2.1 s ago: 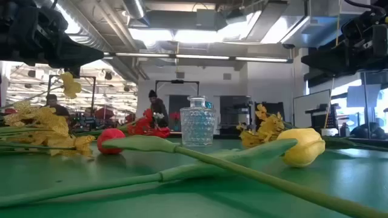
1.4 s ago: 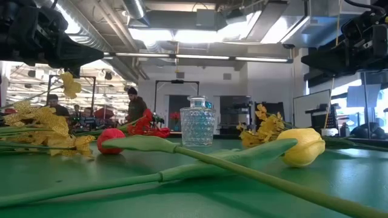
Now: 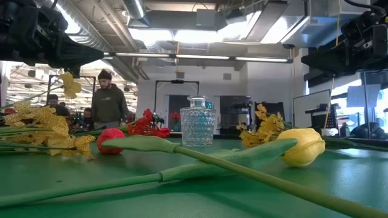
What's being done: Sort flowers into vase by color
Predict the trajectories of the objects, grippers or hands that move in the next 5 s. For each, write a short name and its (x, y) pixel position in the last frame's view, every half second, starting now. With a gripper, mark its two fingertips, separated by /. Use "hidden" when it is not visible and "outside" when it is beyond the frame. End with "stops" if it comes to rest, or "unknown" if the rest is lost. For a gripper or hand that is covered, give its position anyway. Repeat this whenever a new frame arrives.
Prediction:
robot's right gripper: (302, 63)/(302, 64) (302, 63)/(301, 64) (302, 63)/(301, 64) (302, 63)/(301, 64) (302, 63)/(301, 64) (302, 63)/(301, 64) (302, 62)/(301, 62) (302, 47)/(302, 48) (298, 47)/(298, 47) (283, 44)/(283, 44) (299, 89)/(299, 89)

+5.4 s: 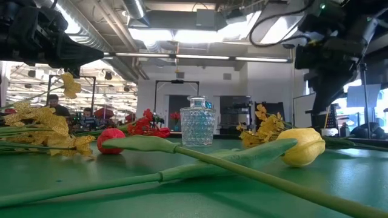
yellow flower bunch: (280, 131) (280, 131) (281, 131) (250, 100) (247, 7) (229, 5) (213, 15) (211, 25) (217, 35) (223, 46) (229, 57)
robot's right gripper: (315, 107)/(313, 114) (313, 136)/(312, 140) (314, 148)/(309, 145) (272, 104)/(272, 104) (241, 2)/(241, 3) outside (209, 32)/(209, 32) (205, 42)/(205, 45) (214, 57)/(213, 66) (252, 39)/(248, 49) (274, 3)/(261, 23)

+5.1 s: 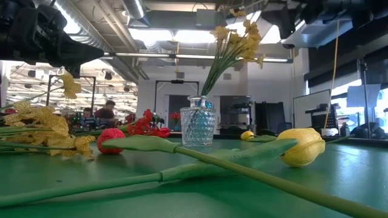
red flower bunch: (133, 126) (133, 126) (133, 126) (133, 126) (132, 126) (130, 125) (150, 94) (171, 22) (184, 16) (195, 29) (202, 47)
robot's left gripper: (102, 53)/(102, 53) (101, 28)/(101, 28) (113, 63)/(114, 60) (92, 115)/(96, 116) (78, 141)/(84, 143) (97, 133)/(99, 133) (125, 94)/(125, 94) (158, 21)/(158, 21) (181, 14)/(181, 14) (196, 40)/(196, 40) (200, 59)/(200, 59)
robot's right gripper: outside/(261, 15) outside outside outside/(265, 1) outside/(264, 3) outside/(263, 11) outside/(264, 19) (279, 2)/(265, 24) (278, 13)/(266, 34) (272, 21)/(264, 41) (265, 31)/(259, 50)

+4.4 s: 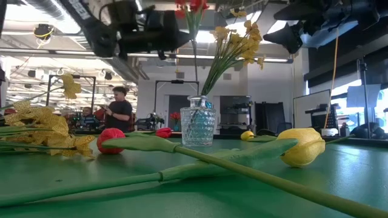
red flower bunch: (193, 25) (200, 44) (203, 60) (203, 77) stops
red tulip: (145, 133) (145, 133) (145, 133) (145, 133) (145, 133) (145, 133) (145, 133) (146, 124) (147, 114) (171, 21) (179, 9)
robot's left gripper: (193, 36)/(193, 36) (200, 54)/(200, 54) (204, 68)/(205, 68) (193, 83)/(198, 84) (155, 72)/(160, 73) (131, 109)/(133, 110) (124, 131)/(125, 133) (122, 138)/(122, 139) (128, 115)/(128, 115) (174, 12)/(174, 12) (181, 8)/(181, 8)
robot's right gripper: (273, 19)/(264, 39) (265, 30)/(259, 49) (265, 32)/(259, 51) (266, 30)/(259, 50) (266, 30)/(259, 50) (266, 31)/(259, 49) (267, 31)/(259, 49) (267, 31)/(259, 50) (267, 31)/(259, 49) (269, 36)/(261, 54) (267, 39)/(261, 56)

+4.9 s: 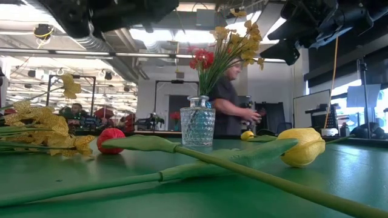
red flower bunch: (202, 78) (202, 78) (204, 77) (195, 84) (143, 117) (107, 127) (101, 126) stops
red tulip: (178, 6) (185, 21) (186, 32) (187, 34) (188, 36) (189, 36) (190, 40) (182, 40) (169, 38) (157, 36) (155, 30)
blue glass vase: (202, 120) (202, 120) (202, 120) (203, 121) (197, 127) (199, 132) (202, 132) (200, 132) (195, 132) (191, 132) (190, 132)
robot's left gripper: (177, 3)/(177, 3) (189, 32)/(189, 32) (190, 39)/(190, 39) (191, 46)/(191, 46) (190, 49)/(190, 49) (192, 47)/(192, 47) (191, 49)/(191, 49) (190, 55)/(190, 55) (169, 34)/(169, 34) (156, 37)/(156, 37) (157, 33)/(157, 33)
robot's right gripper: (267, 39)/(261, 56) (266, 39)/(261, 56) (265, 40)/(261, 57) (265, 39)/(260, 57) (265, 39)/(260, 57) (265, 39)/(260, 57) (266, 40)/(261, 57) (269, 40)/(263, 58) (264, 61)/(263, 68) (260, 101)/(260, 101) (245, 88)/(249, 90)

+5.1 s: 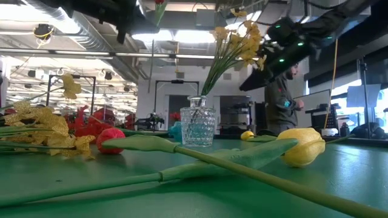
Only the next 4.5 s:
red tulip: (155, 29) (155, 30) (155, 33) (155, 34) (154, 35) (154, 36) (154, 36) (154, 36) (152, 31) (148, 18)
blue glass vase: (190, 132) (197, 132) (193, 132) (191, 132) (192, 132) (193, 132) (193, 130) (190, 121) (187, 112) (184, 104)
robot's left gripper: (158, 30)/(158, 30) (158, 31)/(158, 31) (158, 34)/(158, 34) (158, 35)/(158, 34) (157, 37)/(157, 37) (157, 37)/(157, 37) (157, 37)/(157, 37) (157, 37)/(157, 37) (159, 32)/(159, 31) outside
robot's right gripper: (238, 89)/(242, 90) (212, 109)/(211, 109) (213, 138)/(210, 136) (210, 138)/(208, 138) (212, 131)/(212, 131) (198, 118)/(198, 117) (198, 132)/(198, 130) (199, 130)/(200, 130) (194, 104)/(196, 107) (191, 103)/(193, 107)

